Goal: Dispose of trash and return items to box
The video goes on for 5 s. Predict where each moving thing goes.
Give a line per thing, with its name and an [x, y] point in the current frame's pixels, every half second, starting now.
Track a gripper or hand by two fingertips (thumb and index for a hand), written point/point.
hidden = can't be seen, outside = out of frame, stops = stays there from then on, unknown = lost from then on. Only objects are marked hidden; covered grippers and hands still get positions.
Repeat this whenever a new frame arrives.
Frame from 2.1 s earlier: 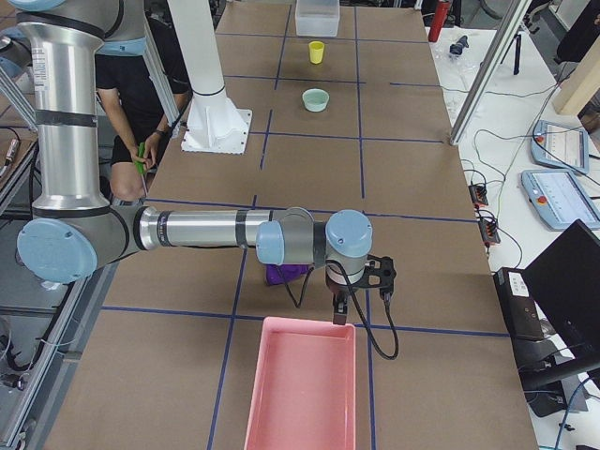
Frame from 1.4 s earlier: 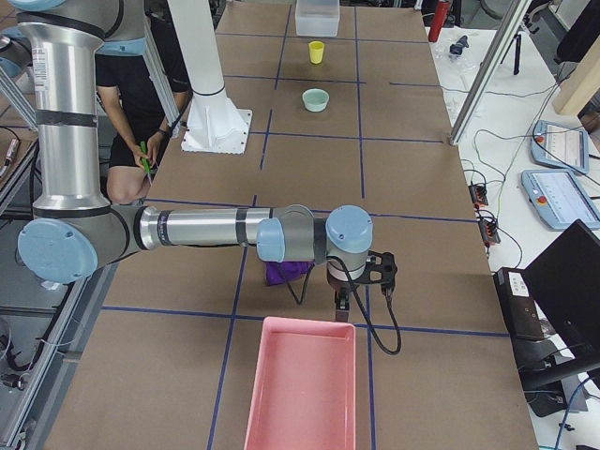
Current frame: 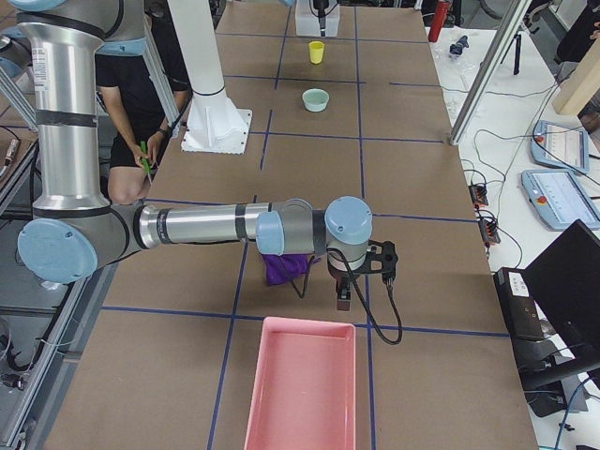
yellow cup: [317, 53] [317, 53] [317, 52] [317, 51] [318, 49] [320, 40] [325, 30] [340, 13] [350, 2] hidden hidden
robot's left gripper: [319, 34]/[320, 41] [316, 40]/[316, 48] [314, 45]/[315, 52] [315, 50]/[315, 53] [316, 47]/[316, 47] [315, 42]/[315, 42] [322, 31]/[322, 31] [338, 13]/[338, 13] outside outside outside
robot's right gripper: [344, 269]/[343, 303] [344, 268]/[343, 302] [344, 268]/[343, 302] [345, 266]/[344, 300] [345, 250]/[347, 282] [338, 244]/[342, 275] [321, 237]/[330, 265] [295, 230]/[307, 254] [280, 235]/[293, 256] [273, 243]/[286, 263] [270, 247]/[283, 266]

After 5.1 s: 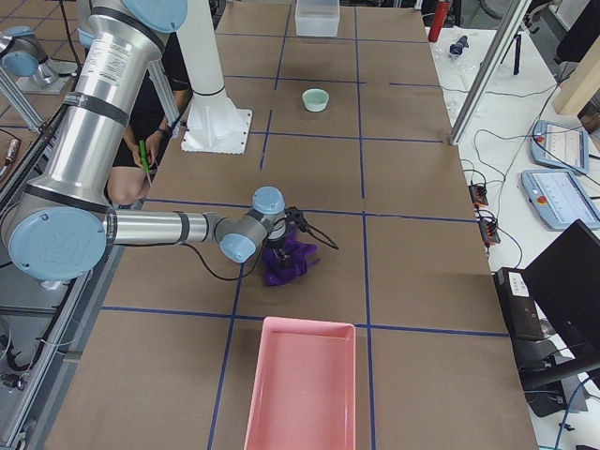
purple cloth: [288, 260] [288, 257] [289, 254] [298, 254] [316, 255] [330, 266] [342, 282] [354, 298] [354, 319] [332, 362] [305, 411]
yellow cup: hidden hidden hidden hidden [323, 4] [322, 7] [320, 12] [318, 17] stops
robot's left gripper: outside outside outside outside outside [318, 10]/[318, 10] [316, 15]/[316, 16] [322, 11]/[320, 15] outside/[329, 6] outside outside/[346, 6]
robot's right gripper: [270, 248]/[282, 266] [276, 257]/[277, 259] [279, 248]/[280, 249] [292, 240]/[292, 242] [312, 238]/[313, 240] [332, 254]/[333, 256] [348, 266]/[349, 268] [350, 283]/[351, 285] [344, 322]/[345, 324] [315, 385]/[316, 387] [303, 379]/[307, 393]

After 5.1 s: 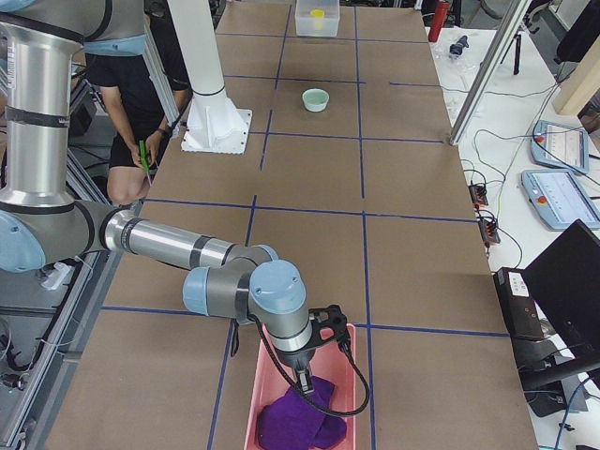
mint green bowl: [316, 99] [316, 99] [316, 99] [316, 99] [316, 99] [316, 100] [315, 100] [319, 84] [329, 67] [341, 50] [343, 29]
robot's left gripper: [348, 1]/[347, 8] [345, 21]/[345, 26] [333, 47]/[335, 52] [321, 70]/[324, 76] [314, 89]/[317, 97] [311, 94]/[313, 101] [311, 98]/[311, 98] [316, 80]/[316, 80] [332, 62]/[332, 63] [341, 45]/[341, 46] [347, 18]/[346, 19]
robot's right gripper: [303, 374]/[308, 391] [319, 311]/[323, 346] [331, 279]/[336, 312] [343, 264]/[343, 295] [343, 257]/[343, 289] [343, 256]/[343, 288] [343, 256]/[343, 287] [343, 255]/[343, 287] [342, 259]/[343, 291] [339, 266]/[341, 298] [338, 270]/[340, 302]

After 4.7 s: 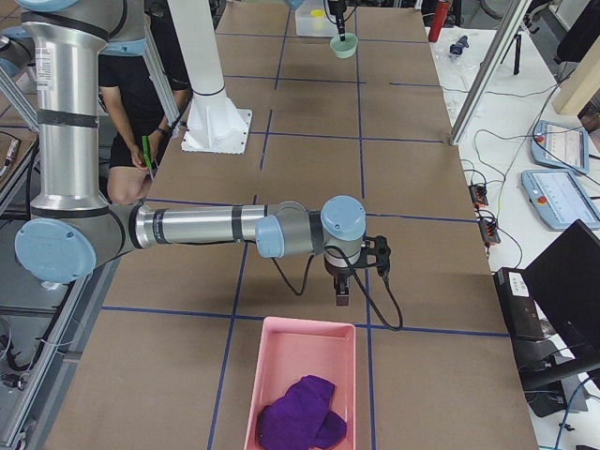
mint green bowl: [344, 45] [342, 22] [340, 0] hidden hidden hidden hidden [324, 10] stops
hand on the left: [144, 159]/[144, 169] [143, 159]/[143, 168] [143, 156]/[143, 166] [155, 132]/[158, 144] [159, 124]/[163, 136] [153, 137]/[156, 147] [147, 149]/[148, 159] [143, 156]/[143, 165] stops
robot's left gripper: [343, 38]/[343, 39] [346, 11]/[346, 11] outside outside outside outside outside outside outside outside outside

